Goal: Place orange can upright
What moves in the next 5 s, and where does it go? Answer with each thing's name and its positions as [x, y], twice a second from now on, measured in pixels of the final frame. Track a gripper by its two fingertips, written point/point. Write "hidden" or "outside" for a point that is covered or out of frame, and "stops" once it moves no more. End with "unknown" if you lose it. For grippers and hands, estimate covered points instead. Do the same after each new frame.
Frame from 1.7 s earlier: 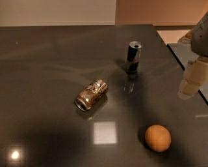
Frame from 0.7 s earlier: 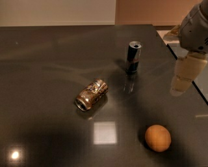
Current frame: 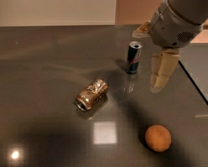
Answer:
orange soda can: [92, 95] [92, 95] [92, 95] [92, 95] [92, 95] [92, 95] [92, 95] [92, 94] [92, 93] [94, 83] [96, 73]
robot gripper: [133, 35]/[154, 92] [111, 40]/[139, 94] [90, 51]/[128, 95] [73, 65]/[121, 98] [66, 80]/[118, 101] [65, 88]/[116, 104] [65, 92]/[113, 105] [73, 92]/[105, 104] [80, 90]/[98, 101] [85, 78]/[100, 91] [89, 67]/[101, 82]

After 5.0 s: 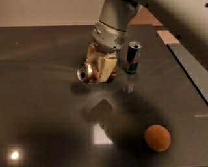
orange soda can: [96, 73] [103, 70] [110, 66] [120, 69] [127, 72] [130, 77] [131, 81] [132, 84] [133, 87] [133, 88] [133, 89]
robot gripper: [89, 67]/[101, 82] [98, 62]/[106, 79] [107, 57]/[111, 76] [118, 58]/[120, 78] [128, 61]/[127, 81] [131, 66]/[129, 85] [132, 70]/[130, 89] [133, 74]/[131, 92] [133, 76]/[131, 95] [134, 77]/[132, 96] [134, 78]/[132, 97]

